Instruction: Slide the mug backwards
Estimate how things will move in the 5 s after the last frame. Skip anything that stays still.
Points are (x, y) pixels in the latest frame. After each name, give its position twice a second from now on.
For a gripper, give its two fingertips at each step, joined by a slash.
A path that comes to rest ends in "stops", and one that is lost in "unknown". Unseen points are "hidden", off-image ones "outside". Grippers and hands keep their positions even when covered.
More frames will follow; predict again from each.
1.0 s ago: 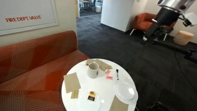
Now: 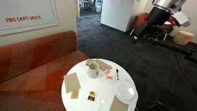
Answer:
gripper: (141, 42)/(133, 43) (127, 47)/(115, 46) (116, 55)/(103, 50) (109, 61)/(97, 56) (105, 65)/(95, 60) (102, 68)/(93, 64) (101, 71)/(92, 67) (101, 72)/(92, 68) (103, 70)/(94, 65) (102, 71)/(94, 66) (100, 71)/(96, 69)

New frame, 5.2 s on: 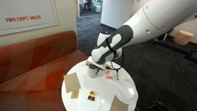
white mug with logo: (93, 70) (94, 74) (96, 77) (99, 81) (103, 84) stops
gripper: (99, 70)/(97, 70) (98, 71)/(98, 70) (100, 75)/(99, 75) (106, 81)/(105, 81) (110, 84)/(109, 84) (113, 86)/(109, 84) (118, 84)/(107, 80) (121, 81)/(109, 76) (124, 69)/(112, 67) (127, 59)/(115, 60) (125, 57)/(114, 59)

